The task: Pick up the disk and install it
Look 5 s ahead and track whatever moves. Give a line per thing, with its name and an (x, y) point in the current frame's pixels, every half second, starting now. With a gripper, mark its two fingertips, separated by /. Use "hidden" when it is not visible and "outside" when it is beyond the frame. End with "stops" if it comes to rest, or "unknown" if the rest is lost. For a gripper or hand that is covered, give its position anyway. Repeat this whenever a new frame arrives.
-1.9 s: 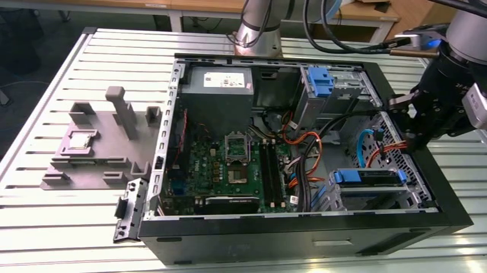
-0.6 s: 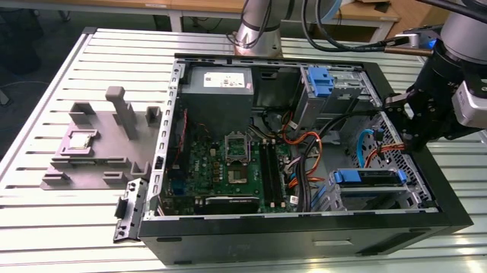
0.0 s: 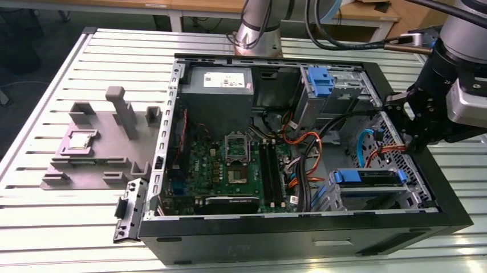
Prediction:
gripper: (410, 148)/(415, 149) (410, 150)/(415, 151) (409, 151)/(414, 152) (407, 151)/(412, 153) (407, 153)/(412, 155) (407, 154)/(412, 157) (407, 154)/(412, 157) (407, 155)/(412, 157) (407, 156)/(412, 159) stops

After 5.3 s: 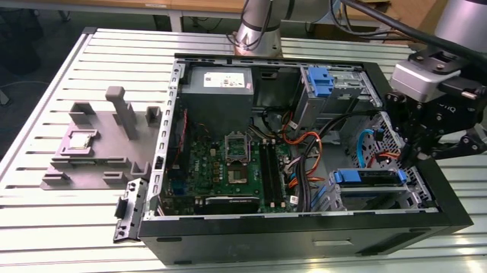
red, orange and black power cable: (386, 156) (385, 157) (384, 157) (383, 157) (382, 158) (380, 158) (378, 157) (377, 157) stops
gripper: (405, 160)/(409, 163) (404, 161)/(408, 165) (402, 163)/(406, 166) (401, 164)/(404, 167) (399, 164)/(401, 168) (395, 164)/(398, 167) (393, 164)/(396, 167) (390, 163)/(393, 167) (388, 162)/(390, 166) stops

